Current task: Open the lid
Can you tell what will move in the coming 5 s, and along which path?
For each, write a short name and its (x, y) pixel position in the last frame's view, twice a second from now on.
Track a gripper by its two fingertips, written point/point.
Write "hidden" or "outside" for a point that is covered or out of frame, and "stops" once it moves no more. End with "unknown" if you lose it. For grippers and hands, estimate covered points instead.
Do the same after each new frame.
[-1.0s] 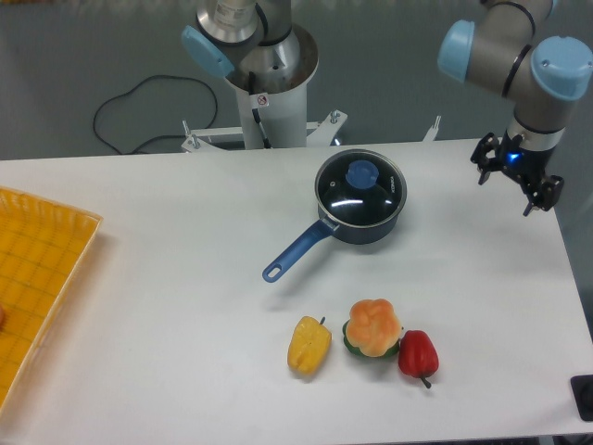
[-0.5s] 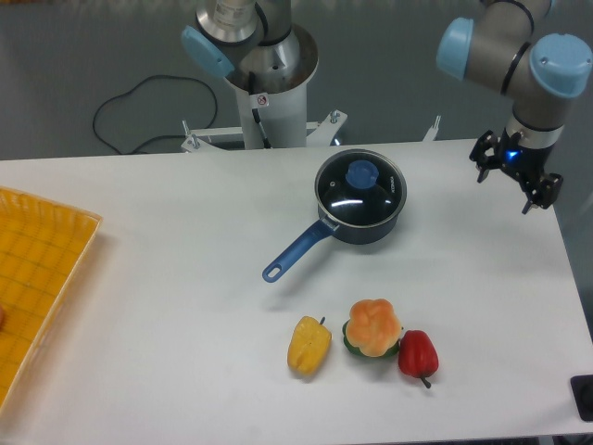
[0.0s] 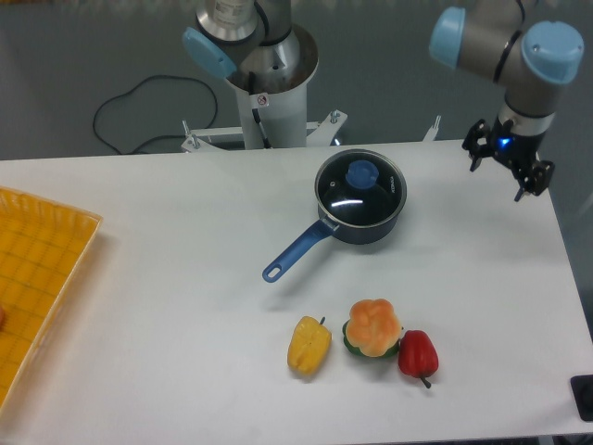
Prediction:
gripper: (516, 196)/(475, 169) (504, 170)/(461, 146) (479, 162)/(438, 138) (446, 156)/(408, 132) (433, 151)/(397, 125) (422, 139)/(378, 122) (402, 146)/(355, 135) (398, 152)/(350, 144) (394, 162)/(347, 152) (392, 172)/(346, 161) (390, 174)/(345, 163)

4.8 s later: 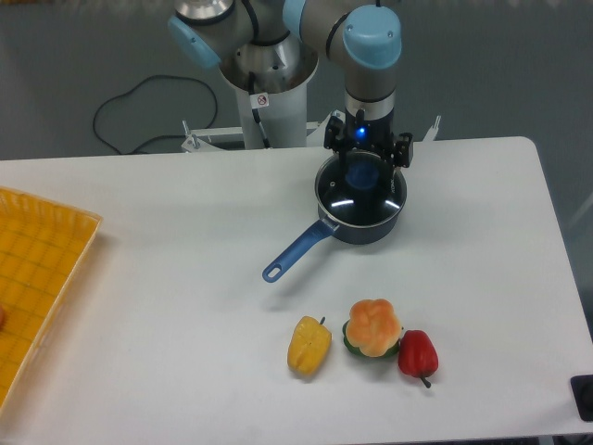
glass lid with blue knob: (360, 187) (360, 187) (360, 187) (360, 187) (360, 187) (360, 187) (360, 187) (362, 187) (367, 187) (377, 186) (401, 192)
gripper: (390, 174)/(345, 163) (389, 176)/(344, 164) (388, 181)/(343, 170) (386, 186)/(341, 173) (379, 189)/(340, 177) (380, 188)/(342, 175) (378, 188)/(344, 175) (374, 187)/(348, 178) (378, 186)/(357, 179) (387, 183)/(366, 175) (413, 189)/(391, 182)

